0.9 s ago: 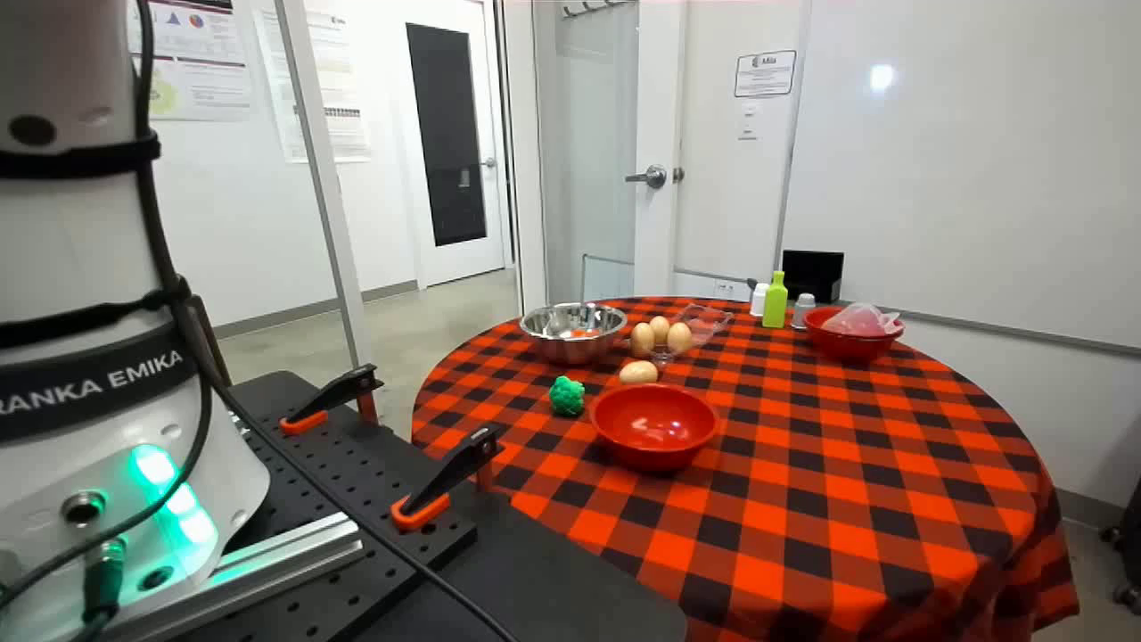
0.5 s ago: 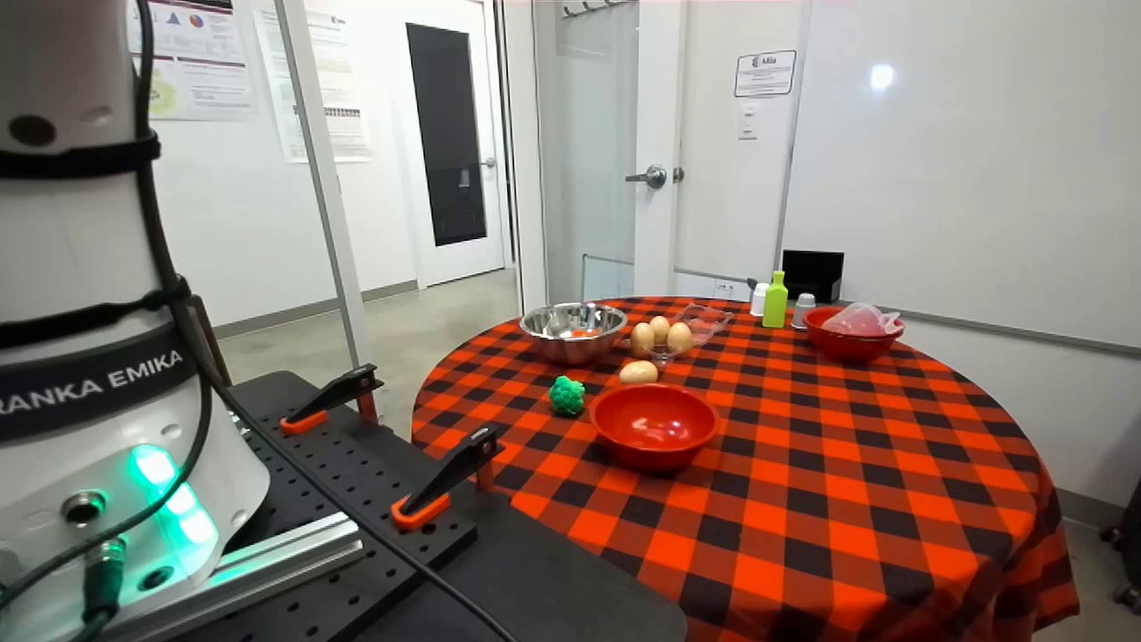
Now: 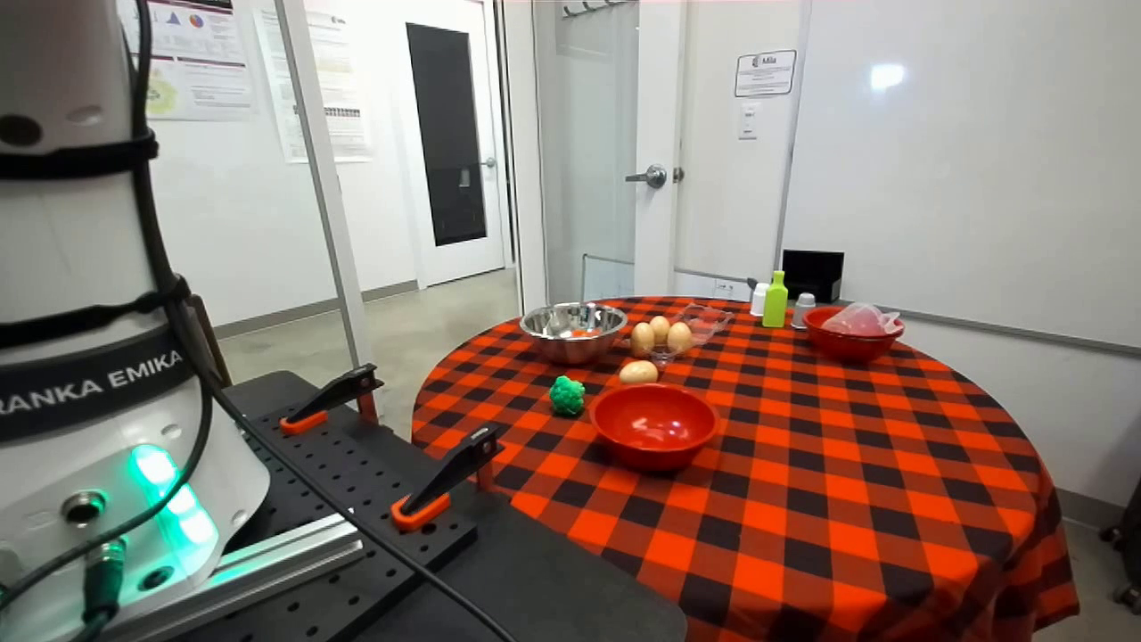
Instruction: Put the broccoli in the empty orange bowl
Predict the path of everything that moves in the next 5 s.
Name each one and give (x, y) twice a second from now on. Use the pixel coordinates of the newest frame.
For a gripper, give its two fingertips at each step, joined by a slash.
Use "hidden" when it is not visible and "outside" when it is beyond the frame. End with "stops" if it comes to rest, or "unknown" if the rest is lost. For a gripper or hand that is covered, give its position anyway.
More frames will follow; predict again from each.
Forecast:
gripper: outside (470, 7)/(425, 11) (499, 105)/(453, 107) (507, 170)/(459, 176) (515, 232)/(460, 243) (547, 275)/(491, 289) (562, 310)/(509, 318) (569, 332)/(517, 337) (572, 336)/(520, 342) (574, 350)/(521, 352) (574, 376)/(520, 375)

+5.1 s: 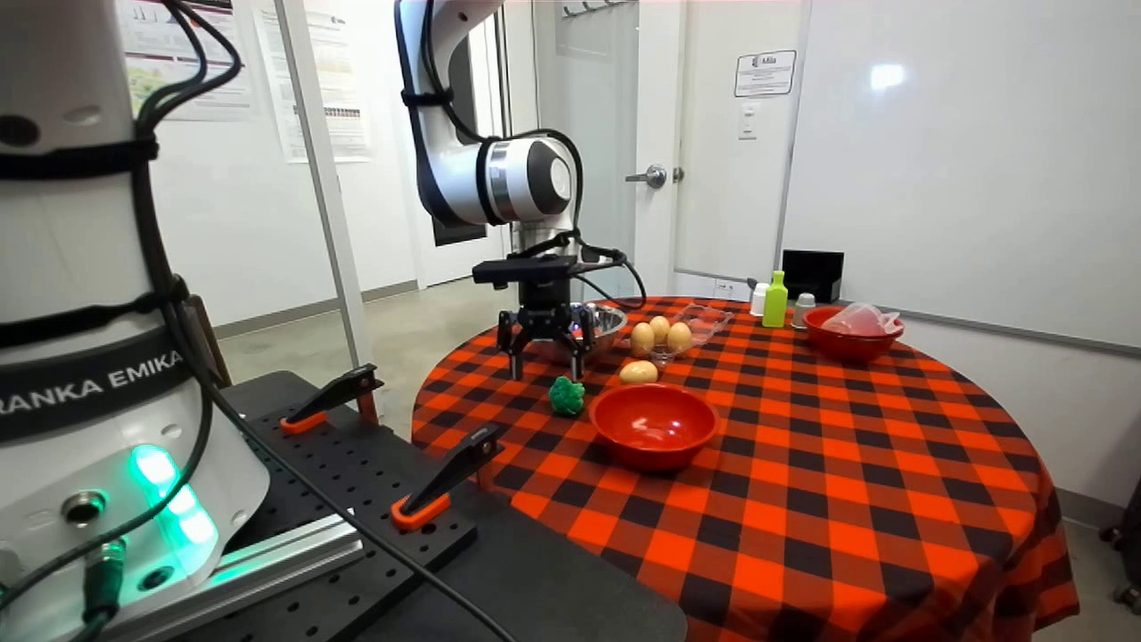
green toy broccoli: (567, 396) (567, 396) (561, 394) (560, 382) (567, 366) (597, 347) (617, 366) (631, 386) (645, 407) (649, 419) (651, 429)
gripper: (575, 381)/(522, 380) (581, 395)/(528, 394) (578, 406)/(538, 405) (571, 410)/(550, 410) (578, 396)/(559, 396) (609, 375)/(589, 376) (629, 400)/(609, 400) (632, 436)/(612, 433) (655, 442)/(634, 440) (685, 434)/(637, 428) (696, 420)/(641, 416)

